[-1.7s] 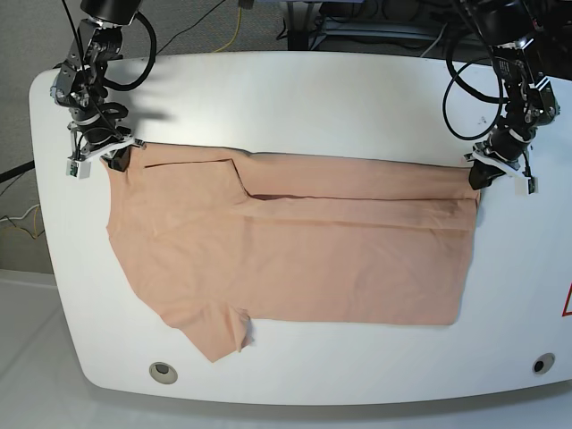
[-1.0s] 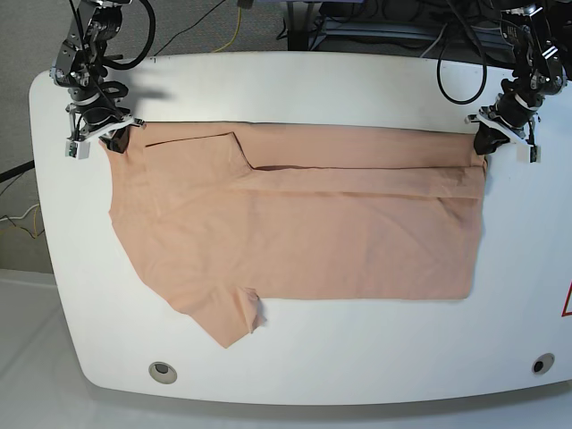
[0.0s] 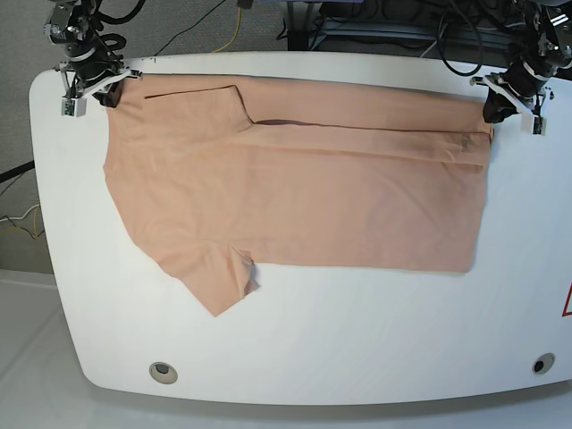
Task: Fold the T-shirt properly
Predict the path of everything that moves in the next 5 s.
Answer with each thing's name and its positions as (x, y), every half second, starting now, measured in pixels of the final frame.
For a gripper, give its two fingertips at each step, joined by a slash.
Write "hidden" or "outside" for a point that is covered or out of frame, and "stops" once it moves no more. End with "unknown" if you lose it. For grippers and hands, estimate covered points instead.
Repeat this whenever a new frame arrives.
peach T-shirt: (286, 175) (288, 170) (290, 164) stops
robot's left gripper: (492, 122)/(491, 122) (498, 106)/(497, 106) (498, 104)/(496, 103) (509, 116)/(494, 114) (540, 164)/(522, 163) (538, 186)/(517, 185) (520, 211)/(500, 210) (492, 218)/(474, 218) (488, 242)/(469, 241) (497, 233)/(478, 233) (503, 222)/(485, 222)
robot's right gripper: (114, 105)/(113, 105) (120, 96)/(120, 96) (116, 96)/(115, 96) (121, 100)/(108, 98) (109, 151)/(94, 149) (96, 192)/(81, 190) (123, 237)/(108, 235) (130, 241)/(117, 237) (140, 257)/(129, 253) (147, 259)/(135, 254) (171, 252)/(158, 247)

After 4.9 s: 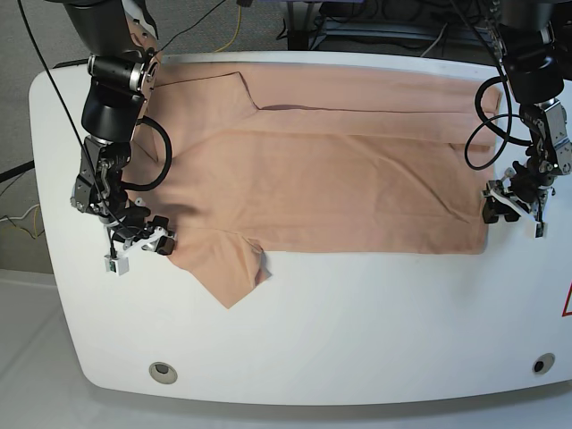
peach T-shirt: (291, 161) (295, 161) (298, 162) (300, 162) (301, 162) (301, 162) (301, 162) (301, 162) (302, 162) (301, 155) (301, 144)
robot's left gripper: (506, 221)/(488, 222) (496, 224)/(478, 224) (498, 224)/(480, 224) (498, 225)/(480, 225) (495, 225)/(479, 226) (481, 227)/(481, 227) (483, 228)/(477, 229) (482, 226)/(481, 226) (488, 234)/(487, 234) (489, 227)/(488, 227) (491, 218)/(490, 218)
robot's right gripper: (169, 253)/(156, 249) (175, 249)/(162, 245) (189, 248)/(176, 245) (198, 246)/(196, 246) (197, 245)/(195, 244) (197, 247)/(196, 246) (198, 250)/(196, 250) (198, 249)/(197, 249) (190, 257)/(189, 257) (187, 239)/(185, 239) (185, 204)/(183, 205)

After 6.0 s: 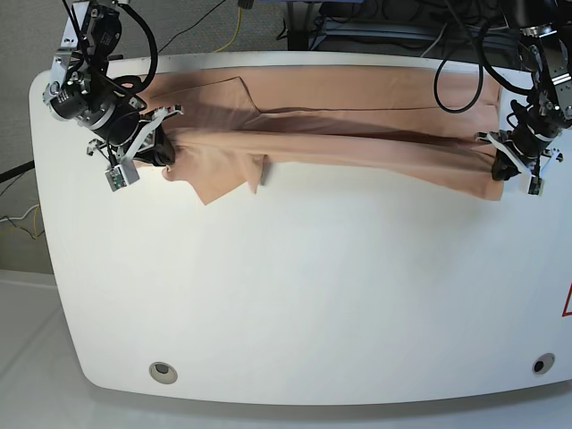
robot's left gripper: (498, 180)/(497, 180) (499, 159)/(498, 159) (503, 156)/(497, 154) (513, 163)/(490, 156) (524, 187)/(499, 179) (509, 178)/(484, 169) (497, 177)/(491, 175) (507, 176)/(483, 167) (507, 178)/(481, 168) (501, 174)/(486, 169) (506, 175)/(484, 167)
robot's right gripper: (172, 162)/(170, 162) (174, 141)/(172, 141) (178, 128)/(163, 133) (182, 133)/(161, 141) (185, 176)/(160, 185) (192, 193)/(169, 199) (197, 189)/(196, 189) (203, 171)/(203, 171) (228, 171)/(228, 171) (224, 180)/(224, 181) (225, 178)/(204, 182)

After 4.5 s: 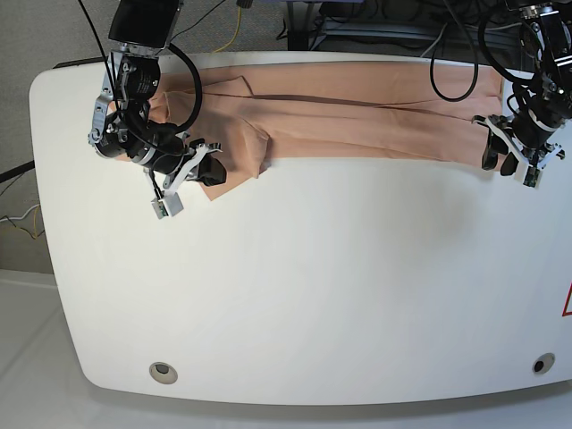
robot's right gripper: (224, 180)/(224, 180) (226, 178)/(205, 182) (225, 198)/(204, 201) (226, 200)/(199, 202) (246, 197)/(221, 199) (249, 190)/(249, 190) (261, 208)/(261, 209) (262, 158)/(262, 158) (249, 109)/(249, 109) (247, 108)/(235, 119) (254, 135)/(254, 135)

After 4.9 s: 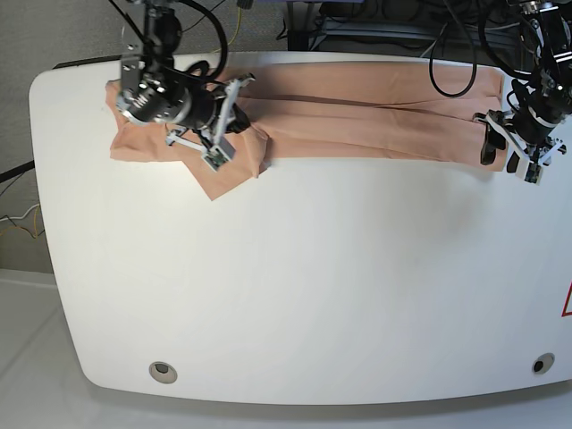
robot's right gripper: (246, 131)/(246, 131) (275, 134)/(263, 143) (263, 155)/(247, 165) (264, 174)/(245, 185) (255, 183)/(255, 183) (251, 179)/(250, 179) (261, 166)/(261, 166) (261, 130)/(261, 130) (248, 113)/(248, 113) (248, 110)/(248, 110) (248, 154)/(248, 155)

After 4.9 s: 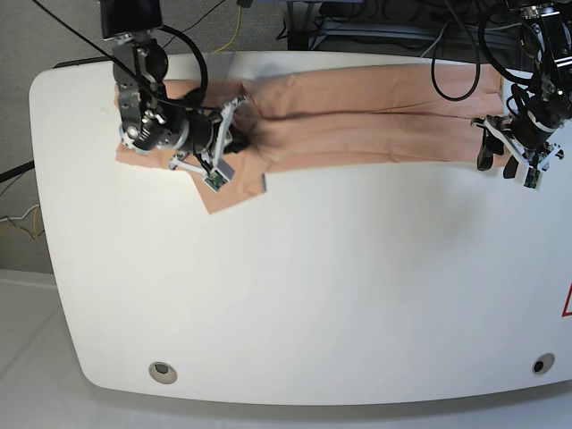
peach T-shirt: (304, 123) (294, 138) (285, 153) (287, 152) (290, 151) stops
robot's left gripper: (504, 177)/(482, 170) (505, 179)/(483, 171) (507, 181)/(485, 174) (507, 179)/(485, 173) (487, 164)/(466, 157) (494, 166)/(472, 160) (494, 167)/(473, 161) (492, 175)/(470, 167) (465, 150)/(453, 146) (451, 138)/(450, 137) (449, 133)/(448, 133)
robot's right gripper: (245, 149)/(245, 149) (240, 160)/(220, 177) (217, 166)/(191, 182) (225, 179)/(212, 187) (240, 177)/(231, 183) (239, 181)/(230, 186) (236, 197)/(227, 203) (236, 201)/(226, 207) (215, 209)/(205, 214) (206, 220)/(196, 225) (192, 227)/(183, 232)

